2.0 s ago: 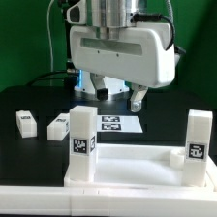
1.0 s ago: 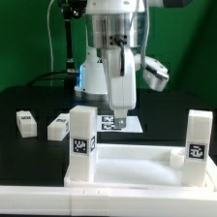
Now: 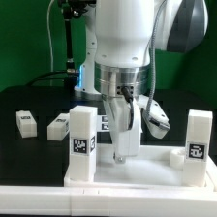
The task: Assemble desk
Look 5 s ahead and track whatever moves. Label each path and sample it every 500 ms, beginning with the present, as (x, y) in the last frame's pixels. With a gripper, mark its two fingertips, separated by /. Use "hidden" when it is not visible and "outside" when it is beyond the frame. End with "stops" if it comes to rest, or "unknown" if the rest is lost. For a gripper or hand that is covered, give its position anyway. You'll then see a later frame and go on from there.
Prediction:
white desk top with legs: (140, 163) (141, 164) (136, 162) (125, 156) (119, 152) (118, 149) (124, 147) (127, 145) (125, 146) (115, 145) (103, 146)
gripper: (116, 143)/(122, 161) (115, 150)/(116, 152) (107, 148)/(108, 151) (86, 142)/(87, 143) (84, 142)/(86, 144) (77, 142)/(79, 143) (86, 149)/(89, 150) (85, 151)/(89, 151) (97, 160)/(101, 159) (96, 160)/(99, 159) (105, 165)/(107, 164)

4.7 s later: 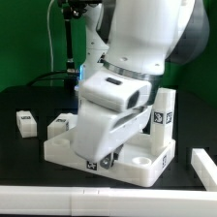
white desk top with legs: (111, 145) (98, 146) (120, 153) (119, 154) (130, 160) (135, 162) (138, 163) stops
gripper: (108, 165)/(109, 163) (103, 165)/(104, 164) (138, 175)/(138, 173) (138, 176)/(138, 174) (155, 179)/(155, 177) (162, 183)/(161, 181) (169, 181)/(166, 169) (159, 158)/(154, 139) (146, 150)/(143, 132) (105, 148)/(124, 136) (84, 142)/(120, 139)

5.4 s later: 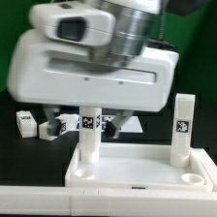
gripper: (58, 134)/(104, 135) (43, 133)/(92, 137) outside/(42, 133) outside/(41, 135) outside/(32, 127) outside/(30, 126) (7, 121)/(35, 125) (17, 120)/(45, 122) (20, 124)/(48, 125) (27, 124)/(54, 128) (33, 129)/(59, 133)

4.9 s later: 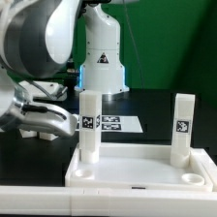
white desk leg: (58, 127) (58, 127) (58, 127) (57, 127) (49, 111) (44, 109) (39, 107) (40, 107) (47, 107) (50, 109) (73, 110)
gripper: (31, 129)/(57, 133) (33, 130)/(59, 135) (37, 130)/(62, 135) (43, 132)/(54, 134) (35, 115)/(48, 115) (32, 112)/(46, 111) (24, 107)/(39, 107) (22, 96)/(39, 96) (31, 90)/(50, 89) (32, 89)/(53, 90) (69, 84)/(91, 85)

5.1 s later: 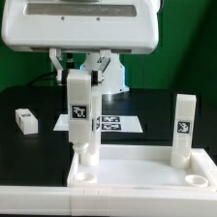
white desk leg: (79, 111) (125, 116) (147, 118) (167, 122) (188, 126) (200, 133) (202, 137) (201, 142) (201, 144) stops
gripper: (69, 85)/(91, 85) (126, 91)/(148, 91) (132, 92)/(154, 91) (176, 93)/(198, 92) (189, 97)/(210, 96) (197, 104)/outside (195, 106)/(215, 106) (194, 114)/(215, 113) (197, 115)/outside (182, 117)/outside (180, 107)/outside

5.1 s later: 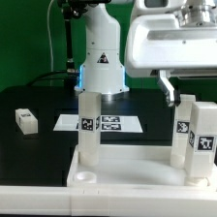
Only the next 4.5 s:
white desk leg: (202, 144) (202, 144) (202, 144) (202, 144) (202, 144) (201, 144) (197, 145) (196, 145) (190, 145) (190, 146)
gripper: (182, 101)/outside (183, 105)/outside (181, 115)/outside (178, 120)/outside (193, 122)/(215, 120) (193, 122)/(214, 121) (188, 121)/(208, 124) (188, 121)/(202, 125) (179, 119)/(212, 126) (173, 119)/outside

